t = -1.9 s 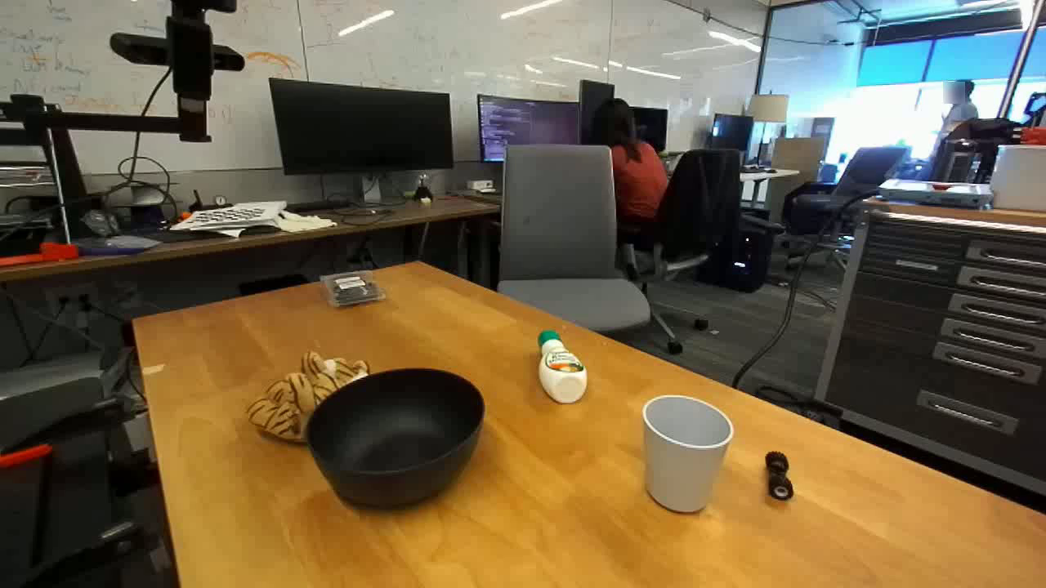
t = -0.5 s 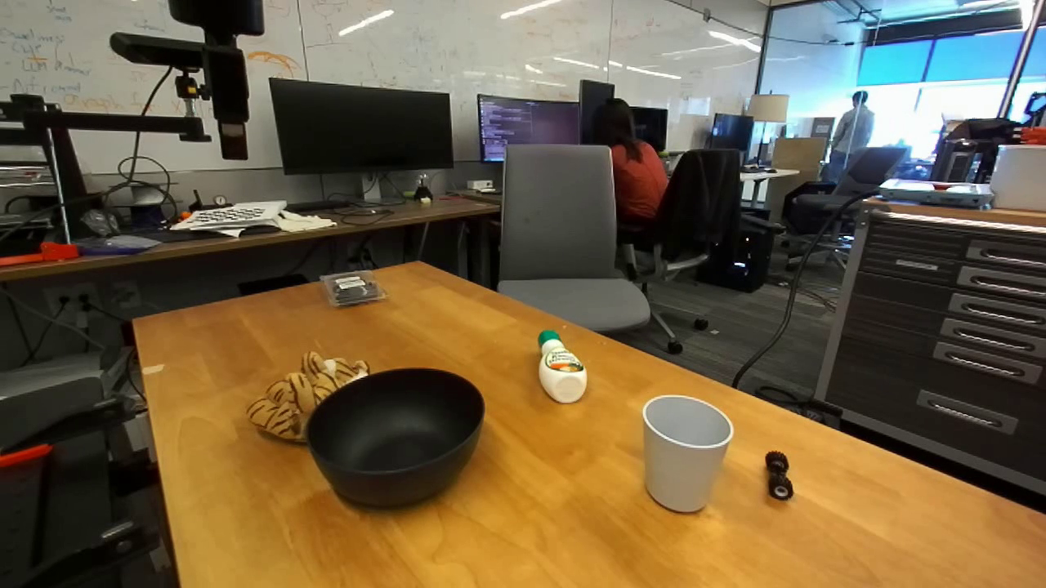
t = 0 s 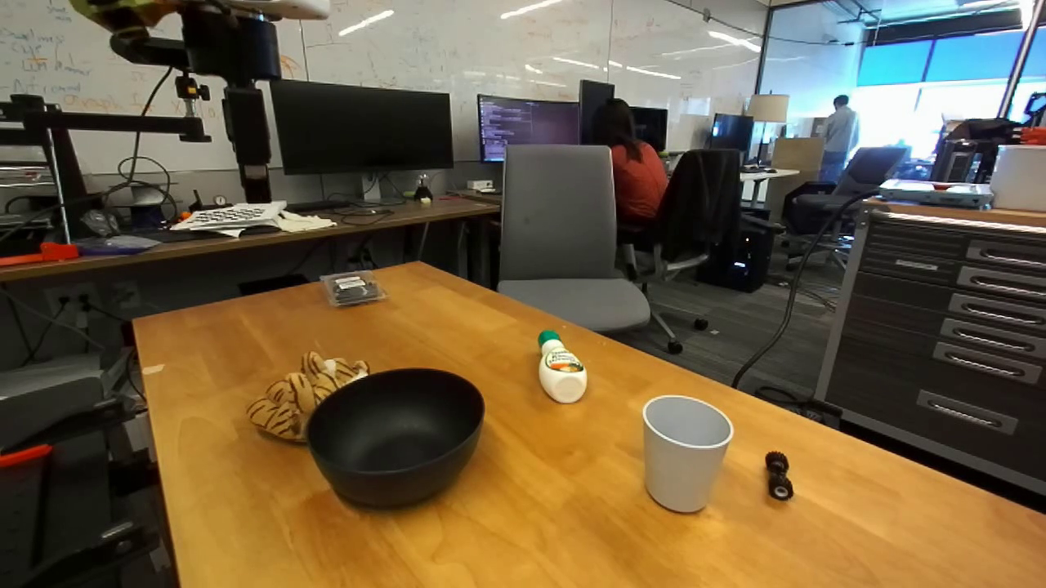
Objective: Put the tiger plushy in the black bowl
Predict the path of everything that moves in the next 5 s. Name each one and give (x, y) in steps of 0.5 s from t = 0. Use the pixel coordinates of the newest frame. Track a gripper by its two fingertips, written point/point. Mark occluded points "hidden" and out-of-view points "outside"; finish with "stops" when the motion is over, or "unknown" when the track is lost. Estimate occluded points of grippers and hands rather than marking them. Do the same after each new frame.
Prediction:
striped tiger plushy: (311, 399) (311, 399) (311, 399) (311, 399) (311, 399) (311, 399) (311, 399) (311, 399) (311, 400) (313, 386) (321, 343)
gripper: (260, 201)/(254, 188) (270, 235)/(266, 219) (297, 264)/(294, 241) (308, 295)/(305, 270) (307, 329)/(305, 300) (297, 361)/(297, 329) (295, 376)/(295, 342) (299, 379)/(299, 357) (302, 371)/(302, 368) (304, 366)/(304, 363) (307, 313)/(307, 310)

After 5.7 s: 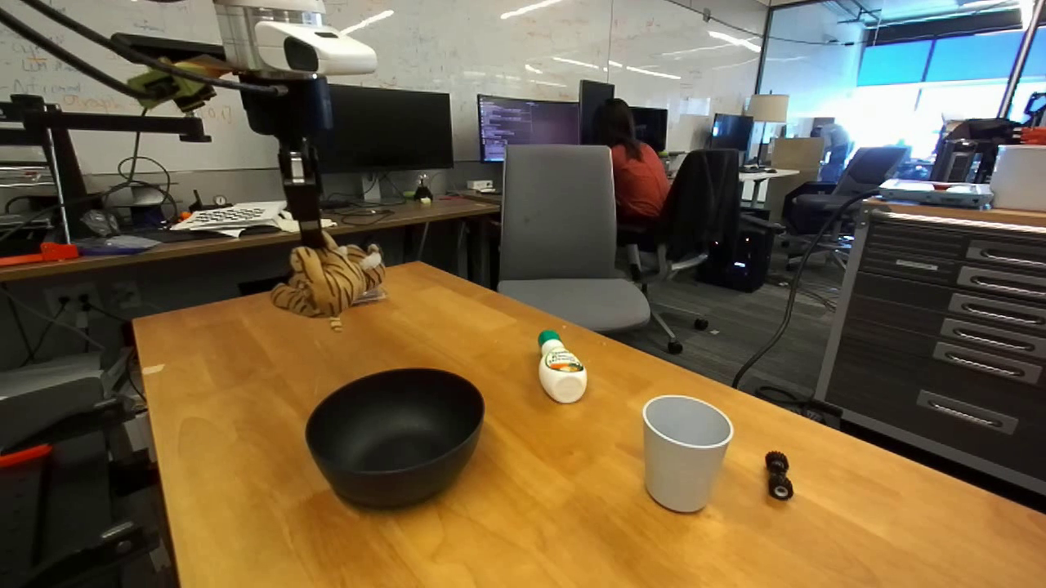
striped tiger plushy: (332, 279) (363, 278) (382, 310) (387, 345) (377, 384) (382, 411) (396, 425) (397, 438) stops
gripper: (314, 247)/(314, 245) (347, 238)/(347, 235) (370, 275)/(371, 272) (376, 301)/(377, 298) (363, 346)/(365, 343) (376, 371)/(377, 367) (391, 363)/(393, 357) (395, 358)/(403, 333) (386, 314)/(394, 283) (324, 241)/(324, 211) (329, 203)/(322, 177)

